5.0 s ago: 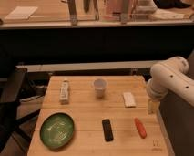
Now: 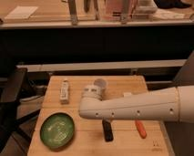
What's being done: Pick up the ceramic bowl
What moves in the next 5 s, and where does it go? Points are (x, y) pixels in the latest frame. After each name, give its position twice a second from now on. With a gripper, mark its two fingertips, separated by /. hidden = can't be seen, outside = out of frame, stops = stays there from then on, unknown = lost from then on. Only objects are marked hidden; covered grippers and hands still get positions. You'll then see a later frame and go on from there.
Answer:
green ceramic bowl: (57, 131) (56, 132) (55, 132) (55, 133) (54, 134) (53, 134) (52, 135) (51, 136) (50, 136) (49, 137) (48, 137)
robot's right gripper: (109, 120)/(92, 105) (106, 123)/(88, 110) (101, 125)/(83, 113) (97, 126)/(79, 116) (93, 127)/(74, 119) (91, 129)/(72, 121) (88, 129)/(69, 122) (86, 129)/(67, 123) (83, 129)/(64, 123) (82, 129)/(63, 123) (80, 127)/(61, 121)

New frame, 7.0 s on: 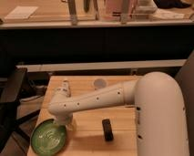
robot's right gripper: (71, 131)/(54, 128) (71, 131)/(54, 128) (64, 130)/(60, 129) (64, 126)/(62, 126) (68, 124)/(62, 123) (75, 126)/(56, 124) (77, 127)/(55, 124) (78, 127)/(55, 125) (77, 127)/(55, 126) (78, 127)/(55, 127) (78, 127)/(56, 128)

